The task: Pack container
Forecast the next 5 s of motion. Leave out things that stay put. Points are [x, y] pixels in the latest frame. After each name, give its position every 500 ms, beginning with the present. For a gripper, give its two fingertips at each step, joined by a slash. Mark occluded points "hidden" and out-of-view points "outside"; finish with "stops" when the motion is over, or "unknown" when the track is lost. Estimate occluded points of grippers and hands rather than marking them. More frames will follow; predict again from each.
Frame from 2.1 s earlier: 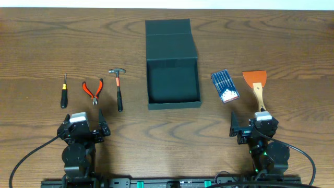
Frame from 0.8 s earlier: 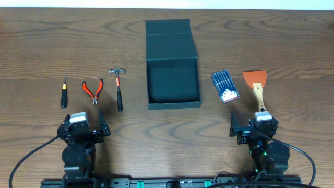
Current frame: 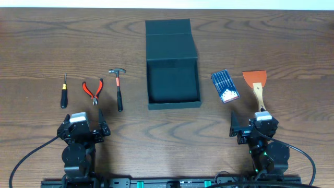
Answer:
orange scraper with wooden handle: [256, 90] [256, 90] [256, 90] [256, 90] [256, 90] [256, 90] [256, 90] [256, 90] [246, 87] [206, 72] [176, 66]
left gripper: [100, 109]/[68, 115] [101, 103]/[63, 110] [100, 88]/[55, 95] [97, 63]/[46, 69] [93, 62]/[41, 69] [90, 62]/[38, 69] stops
right gripper: [232, 111]/[262, 108] [233, 107]/[264, 106] [239, 92]/[275, 95] [250, 68]/[291, 76] [253, 81]/[287, 85] [255, 90]/[282, 91] [253, 89]/[276, 89] [253, 88]/[269, 88] [247, 84]/[252, 85] [213, 72]/[215, 76] [187, 66]/[187, 72]

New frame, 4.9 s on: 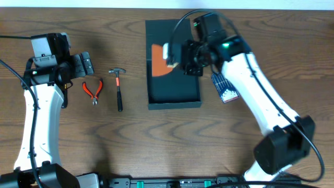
orange scraper with wooden handle: [176, 62] [174, 77] [172, 73] [173, 76] stops
right gripper: [188, 63]/[188, 69] [184, 74]/[184, 79] [183, 70]/[183, 76] [184, 64]/[182, 77] [197, 67]/[205, 74] [213, 73]/[235, 69] [216, 77]/[242, 69] [214, 81]/[238, 71] [214, 83]/[236, 73] [215, 83]/[234, 74] [217, 83]/[232, 75]

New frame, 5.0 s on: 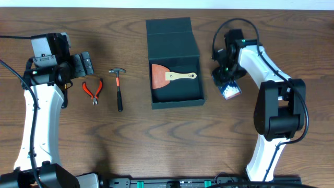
blue precision screwdriver set: [226, 84] [203, 69] [186, 72] [181, 84] [174, 93] [172, 95] stops
left gripper: [90, 62]/[38, 69] [90, 62]/[38, 69] [90, 62]/[38, 69] [90, 62]/[38, 69] [90, 62]/[38, 69] [91, 62]/[40, 70] [100, 66]/[50, 73] [108, 70]/[60, 76] [120, 74]/[80, 74] [127, 71]/[93, 71] [130, 74]/[99, 74]
right gripper: [217, 83]/[232, 75] [202, 62]/[201, 72] [188, 63]/[184, 80] [180, 76]/[181, 92] [175, 85]/[176, 100] [180, 84]/[184, 99] [204, 74]/[219, 86] [229, 64]/[255, 74] [238, 61]/[269, 70] stops

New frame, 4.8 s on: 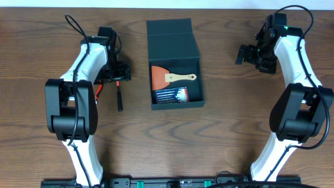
left gripper: [128, 75]/[97, 75] [131, 73]/[101, 73] [133, 74]/[105, 74] [129, 77]/[110, 77] [125, 78]/[114, 78] [122, 79]/[117, 79] [124, 77]/[119, 77] [142, 73]/[137, 70] [180, 90]/[176, 86] [183, 93]/[181, 89] [181, 92]/[179, 88]

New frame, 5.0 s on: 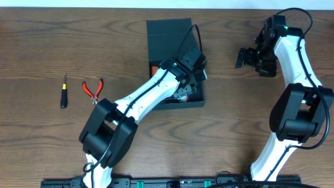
left gripper: [181, 92]/[179, 88] [150, 80]/[138, 75] [118, 73]/[101, 70] [107, 80]/[91, 80] [109, 84]/[94, 84] [110, 84]/[95, 83] [108, 86]/[98, 85] [113, 86]/[108, 85] [147, 83]/[142, 80] [168, 81]/[164, 77] [172, 84]/[166, 79]

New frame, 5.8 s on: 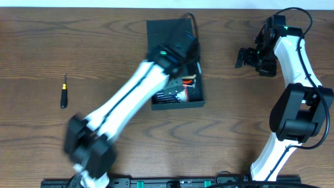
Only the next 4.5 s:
black and yellow screwdriver: [64, 91] [64, 91] [64, 91] [64, 91] [64, 91] [64, 91] [73, 90] hidden hidden hidden
left gripper: [178, 88]/[169, 81] [114, 84]/[102, 82] [64, 82]/[50, 84] [70, 87]/[58, 88] [69, 88]/[59, 87] [67, 88]/[62, 87] [75, 87]/[71, 86] [122, 87]/[118, 85] [168, 88]/[165, 85] [173, 96]/[171, 92]

